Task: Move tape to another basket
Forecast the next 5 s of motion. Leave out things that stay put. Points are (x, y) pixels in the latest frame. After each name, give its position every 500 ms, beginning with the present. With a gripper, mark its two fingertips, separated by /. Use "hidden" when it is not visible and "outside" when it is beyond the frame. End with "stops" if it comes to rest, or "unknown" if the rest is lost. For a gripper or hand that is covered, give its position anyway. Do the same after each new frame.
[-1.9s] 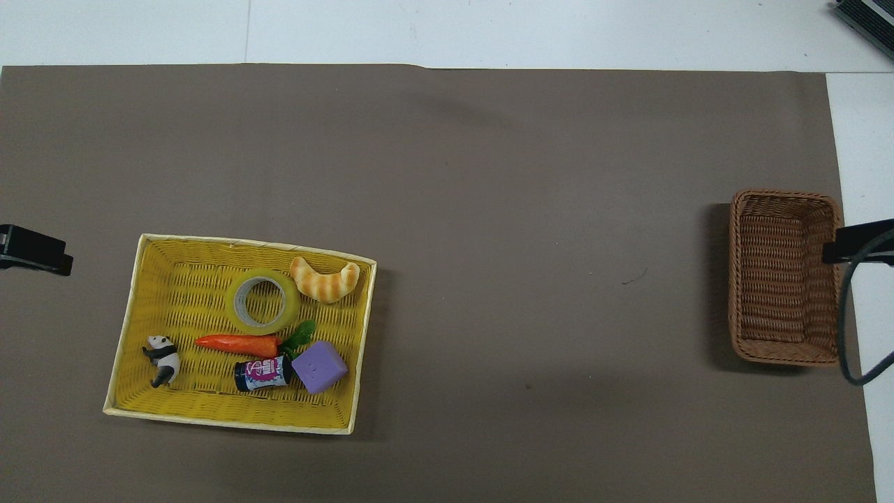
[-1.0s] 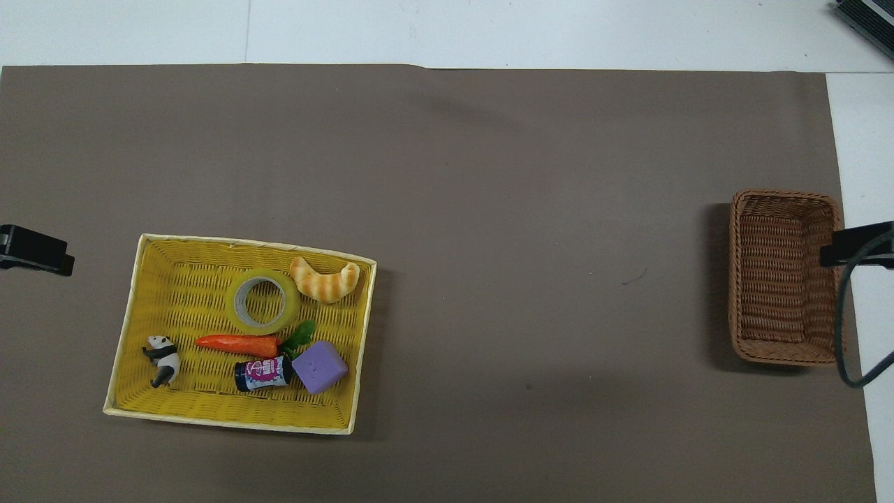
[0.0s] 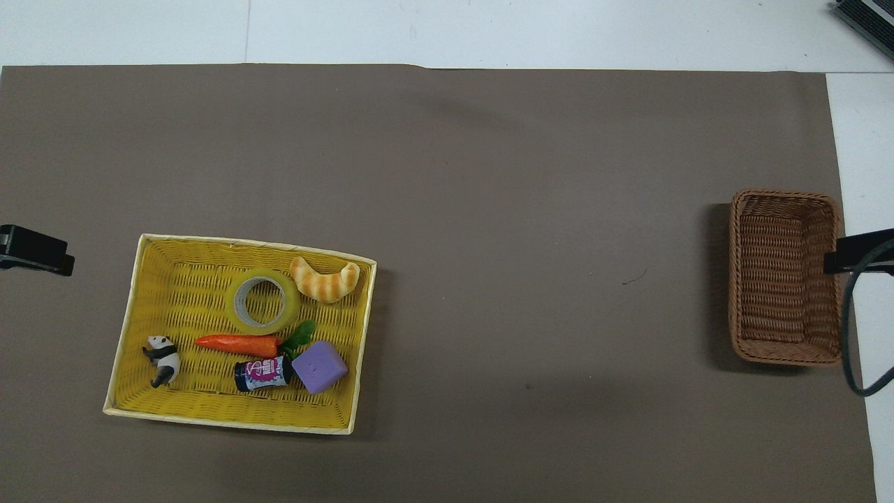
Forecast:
yellow tape roll: (263, 302) (263, 302) (263, 302) (263, 302) (263, 302) (263, 302) (263, 302) (264, 304) (263, 295) (247, 275) (259, 263)
robot's left gripper: (63, 265)/outside (65, 265)/outside (67, 267)/outside (101, 278)/(24, 276) (143, 280)/(74, 277) (191, 276)/(130, 277) (267, 313)/(215, 317) (256, 315)/(234, 317) (243, 297)/(231, 299) (219, 274)/(205, 277) (243, 272)/(230, 275)
robot's right gripper: outside/(830, 263) outside/(828, 263) outside/(828, 263) outside/(828, 264) outside/(829, 264) outside/(829, 264) outside/(831, 264) outside/(832, 264) outside/(833, 264) outside/(816, 267) (832, 292)/(766, 281)

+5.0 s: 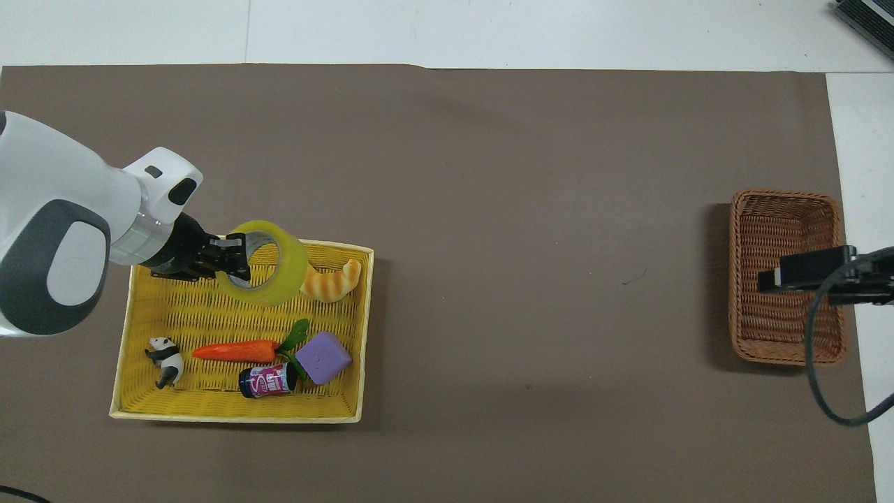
yellow tape roll: (261, 263) (360, 272) (457, 278) (520, 302) (534, 293) (544, 293) (573, 289) (671, 275) (789, 263) (827, 244) (814, 241)
robot's left gripper: (246, 272)/(233, 275) (344, 282)/(331, 286) (437, 288)/(423, 293) (500, 311)/(485, 315) (510, 302)/(495, 306) (520, 301)/(505, 306) (541, 291)/(496, 305) (488, 277)/(427, 301) (357, 228)/(299, 252) (239, 202)/(178, 211) (155, 220)/(81, 217)
robot's right gripper: (828, 294)/(762, 282) (701, 297)/(657, 280) (601, 293)/(570, 260) (562, 293)/(531, 266) (571, 290)/(542, 267) (559, 287)/(540, 270) (555, 286)/(542, 273) (638, 264)/(638, 264) (770, 275)/(770, 275) (812, 254)/(812, 254) (799, 255)/(799, 255)

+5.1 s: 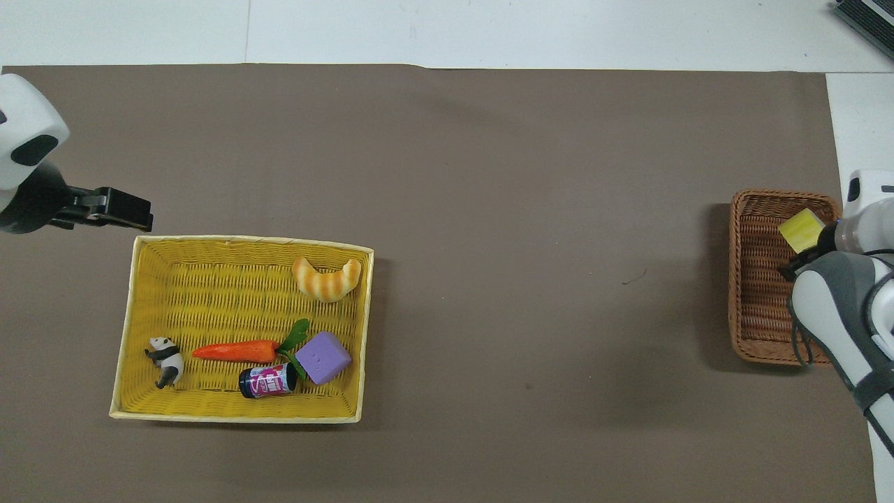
yellow tape roll: (812, 242) (790, 254) (774, 266) (778, 276) stops
robot's left gripper: (141, 222)/(67, 221) (81, 228)/outside (80, 230)/outside (89, 230)/(7, 232) (91, 231)/(8, 232) (74, 242)/outside (59, 246)/outside stops
robot's right gripper: (797, 256)/(797, 256) (779, 267)/(776, 270) (791, 263)/(757, 288) (810, 244)/(764, 270) (777, 242)/(720, 245) (813, 244)/(744, 233) outside/(839, 249) outside/(808, 273) outside/(817, 267) outside/(816, 271) outside/(818, 277)

